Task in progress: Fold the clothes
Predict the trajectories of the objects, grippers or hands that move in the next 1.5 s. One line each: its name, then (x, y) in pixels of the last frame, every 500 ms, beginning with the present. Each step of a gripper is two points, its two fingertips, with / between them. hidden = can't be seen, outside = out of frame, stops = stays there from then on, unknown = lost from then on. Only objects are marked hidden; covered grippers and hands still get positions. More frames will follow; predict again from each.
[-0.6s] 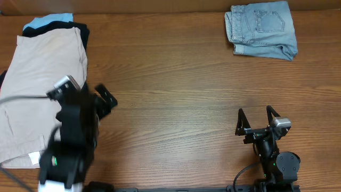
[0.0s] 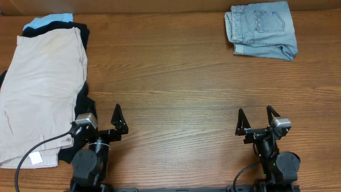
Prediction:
robot's left gripper: (91, 110)/(117, 105) (91, 112)/(118, 110) (95, 113)/(123, 113) (95, 113)/(123, 113)

